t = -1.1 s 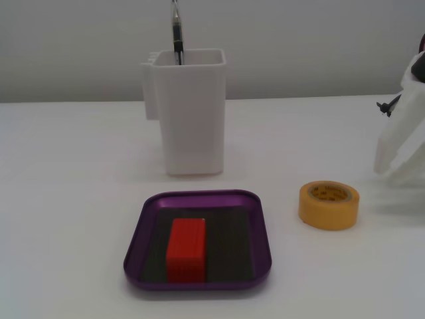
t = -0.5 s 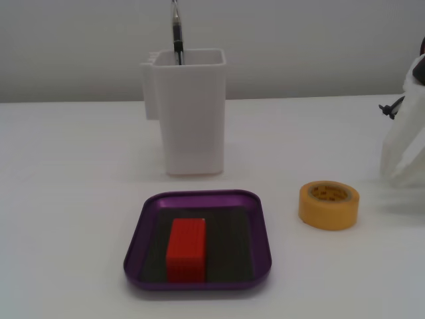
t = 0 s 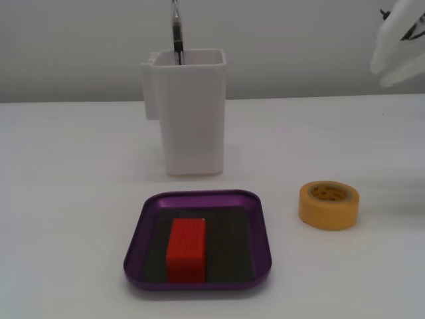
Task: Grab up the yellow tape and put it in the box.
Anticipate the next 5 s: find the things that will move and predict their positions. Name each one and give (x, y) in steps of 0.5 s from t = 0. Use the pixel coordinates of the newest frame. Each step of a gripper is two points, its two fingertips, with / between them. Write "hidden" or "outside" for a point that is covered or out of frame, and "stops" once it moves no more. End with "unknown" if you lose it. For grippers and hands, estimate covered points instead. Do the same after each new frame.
yellow tape roll: (329, 205) (329, 205) (329, 205) (329, 205) (330, 205) (318, 174) (281, 98) (239, 147) (213, 192) (211, 185) (208, 190)
white robot gripper: (375, 72)/(382, 85) (362, 134)/(394, 141) (351, 185)/(402, 187) (344, 190)/(394, 194) (337, 195)/(386, 200) (325, 176)/(367, 184) (291, 100)/(309, 116) (250, 150)/(272, 163) (223, 194)/(247, 202) (220, 188)/(243, 195) (216, 184)/(244, 191)

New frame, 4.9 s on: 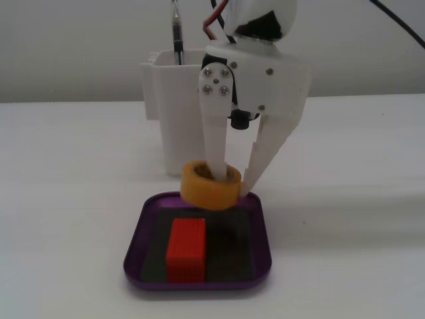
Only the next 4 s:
yellow tape roll: (211, 185) (198, 209) (195, 213) stops
white robot gripper: (220, 187)/(243, 195) (202, 169)/(246, 173) outside outside outside (363, 163)/(386, 182) (377, 170)/(387, 183) stops

